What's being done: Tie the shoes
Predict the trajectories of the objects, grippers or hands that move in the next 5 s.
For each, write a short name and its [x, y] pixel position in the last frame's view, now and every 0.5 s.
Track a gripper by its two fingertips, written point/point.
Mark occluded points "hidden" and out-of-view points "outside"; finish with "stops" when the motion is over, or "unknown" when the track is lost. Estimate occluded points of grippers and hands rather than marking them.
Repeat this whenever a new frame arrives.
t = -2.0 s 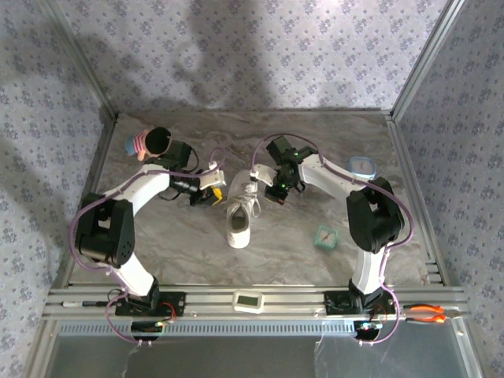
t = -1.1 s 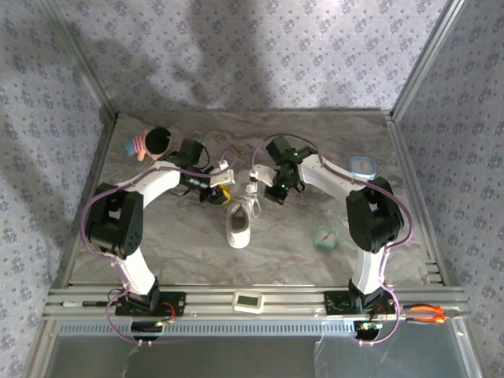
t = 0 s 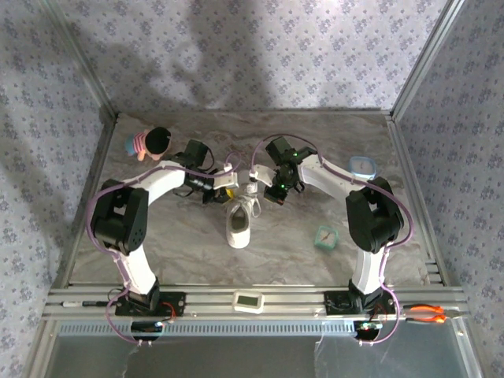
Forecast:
robot's left gripper: [233, 196]/[233, 198] [223, 188]/[223, 188] [214, 202]/[214, 202] [211, 205]/[211, 205] [210, 207]/[210, 209] [200, 189]/[207, 200] [181, 178]/[203, 183] [166, 183]/[184, 183] [190, 198]/[203, 198] [209, 209]/[221, 208] [203, 205]/[214, 207]
robot's right gripper: [268, 197]/[268, 197] [270, 200]/[270, 200] [277, 196]/[277, 196] [284, 195]/[284, 195] [285, 197]/[288, 194] [281, 188]/[292, 184] [254, 210]/[263, 212] [260, 210]/[267, 214] [254, 205]/[261, 211] [252, 204]/[253, 205] [259, 197]/[259, 197]

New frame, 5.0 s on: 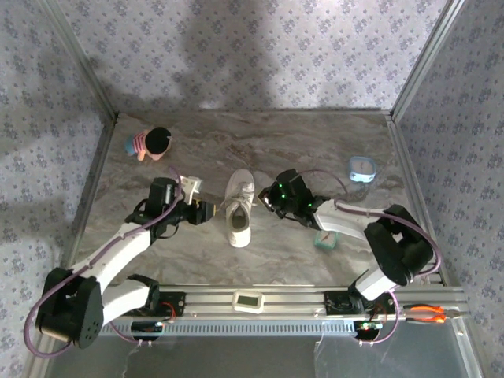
robot's left gripper: [204, 204]/[214, 207] [202, 194]/[205, 201] [218, 201]/[219, 210] [225, 199]/[226, 210] [226, 208]/[226, 215] [218, 203]/[218, 203] [213, 205]/[213, 205] [214, 205]/[214, 205] [215, 202]/[215, 202] [215, 201]/[215, 201] [213, 190]/[215, 199]
robot's right gripper: [260, 197]/[260, 197] [260, 194]/[260, 194] [261, 195]/[261, 195] [262, 193]/[262, 193] [263, 194]/[263, 194] [270, 192]/[270, 192] [277, 197]/[277, 197] [263, 201]/[273, 200] [257, 206]/[264, 194] [256, 210]/[261, 198] [257, 205]/[257, 205]

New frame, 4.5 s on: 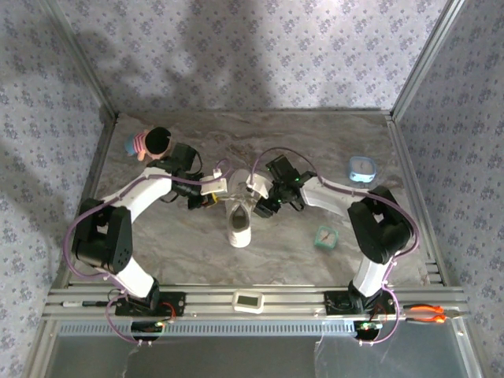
robot's left gripper: [215, 201]/[215, 201] [213, 190]/[215, 199] [217, 202]/[218, 209] [225, 204]/[225, 211] [227, 201]/[227, 210] [230, 199]/[229, 211] [229, 208]/[229, 208] [220, 206]/[220, 206] [215, 210]/[215, 210] [208, 209]/[208, 209] [203, 214]/[203, 214]
robot's right gripper: [256, 210]/[261, 198] [257, 205]/[257, 205] [256, 203]/[256, 203] [257, 204]/[257, 204] [257, 204]/[257, 204] [257, 203]/[257, 203] [259, 202]/[259, 202] [265, 199]/[265, 199] [269, 201]/[269, 201] [276, 202]/[276, 202] [278, 203]/[278, 203]

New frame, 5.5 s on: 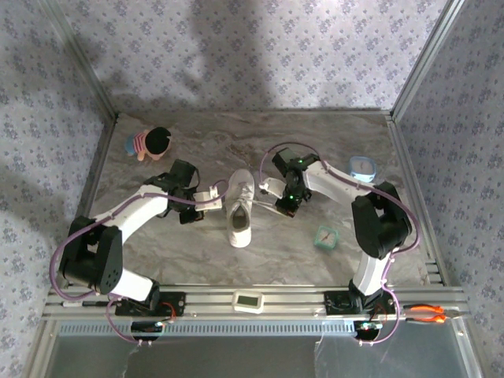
robot's left gripper: [202, 213]/[202, 213] [200, 214]/[200, 214] [199, 213]/[199, 213] [198, 215]/[198, 215] [199, 215]/[199, 215] [198, 217]/[198, 217] [183, 204]/[190, 215] [201, 185]/[210, 193] [228, 189]/[236, 197] stops
robot's right gripper: [283, 212]/[283, 212] [286, 217]/[286, 217] [286, 217]/[286, 217] [287, 219]/[287, 219] [287, 218]/[287, 218] [287, 218]/[287, 218] [288, 213]/[298, 206] [271, 207]/[278, 194] [256, 199]/[259, 185] [254, 195]/[254, 195] [261, 193]/[261, 193]

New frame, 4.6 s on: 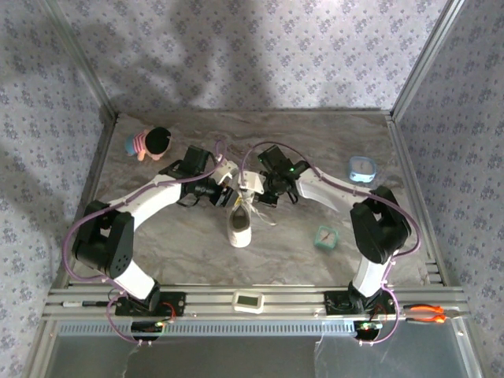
robot's left gripper: [230, 191]/[238, 198] [230, 192]/[238, 199] [230, 193]/[238, 199] [230, 194]/[237, 199] [229, 195]/[237, 199] [229, 194]/[237, 199] [228, 196]/[236, 200] [225, 196]/[232, 200] [217, 195]/[225, 199] [224, 207]/[233, 212] [226, 207]/[234, 212]
robot's right gripper: [256, 195]/[256, 195] [261, 201]/[264, 192] [252, 200]/[254, 186] [252, 190]/[252, 190] [259, 195]/[261, 186] [252, 196]/[253, 182] [247, 198]/[245, 186] [250, 200]/[250, 200] [260, 190]/[267, 183] [240, 187]/[250, 184] [239, 193]/[247, 190]

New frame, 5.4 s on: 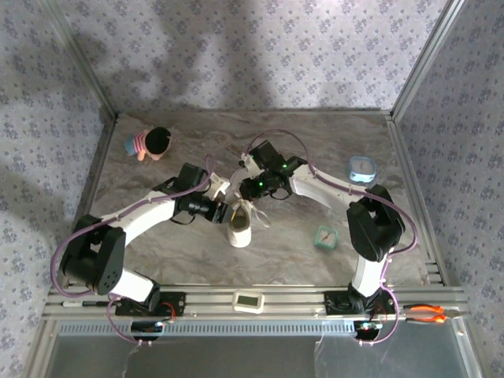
robot's left gripper: [225, 211]/[234, 216] [229, 214]/[232, 215] [229, 214]/[232, 215] [219, 202]/[229, 206] [201, 188]/[211, 192] [199, 191]/[209, 195] [170, 185]/[186, 188] [138, 205]/[166, 201] [146, 200]/[173, 199] [148, 180]/[174, 180] [147, 181]/[173, 180]
robot's right gripper: [243, 194]/[245, 193] [248, 188]/[248, 188] [261, 187]/[261, 187] [260, 184]/[271, 183] [258, 193]/[270, 192] [245, 200]/[255, 197] [288, 179]/[305, 178] [337, 190]/[365, 194] [336, 196]/[364, 198] [332, 181]/[359, 181] [334, 179]/[361, 179]

